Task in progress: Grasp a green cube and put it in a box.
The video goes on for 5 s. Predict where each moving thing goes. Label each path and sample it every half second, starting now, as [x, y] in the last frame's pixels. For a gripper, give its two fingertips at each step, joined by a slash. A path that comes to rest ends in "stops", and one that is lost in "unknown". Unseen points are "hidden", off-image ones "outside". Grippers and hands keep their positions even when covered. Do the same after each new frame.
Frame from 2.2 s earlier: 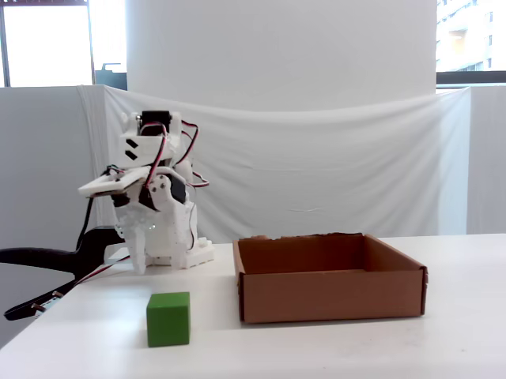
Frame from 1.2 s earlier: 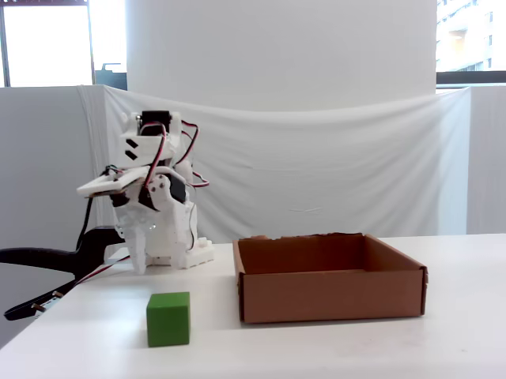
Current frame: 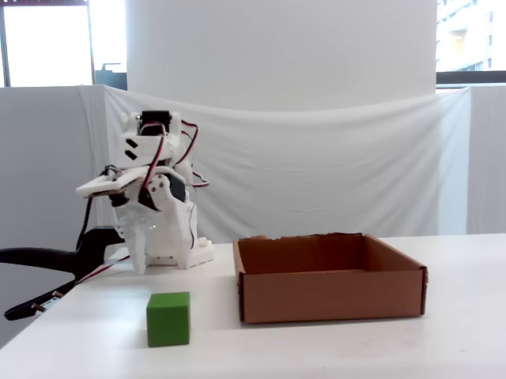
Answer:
green cube: [168, 319] [168, 319] [168, 319] [168, 319] [168, 319] [168, 319] [168, 319] [167, 320] [167, 316] [174, 272] [227, 232]
gripper: [147, 297]/[163, 296] [144, 282]/[168, 280] [141, 260]/[175, 256] [135, 286]/[176, 283] [146, 322]/[190, 318] [146, 347]/[182, 343] [149, 356]/[179, 353] [156, 353]/[172, 351] [157, 351]/[168, 350] [156, 303]/[167, 302] [199, 255]/[209, 254]

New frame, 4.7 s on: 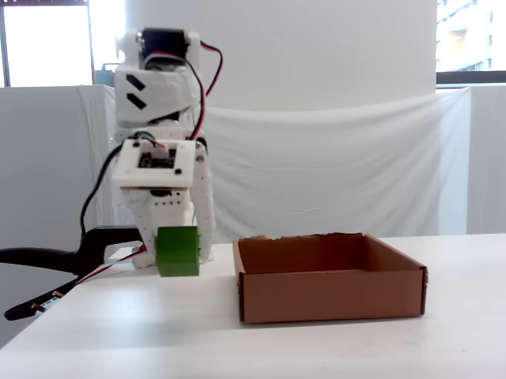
green cube: [177, 251] [261, 219] [277, 237] [279, 275] stops
gripper: [164, 284]/[175, 283] [232, 249]/[242, 248] [252, 260]/[260, 259] [254, 275]/[266, 273] [229, 256]/[249, 254] [151, 265]/[170, 263] [133, 286]/[151, 285] [135, 298]/[151, 297] [140, 298]/[152, 297] stops

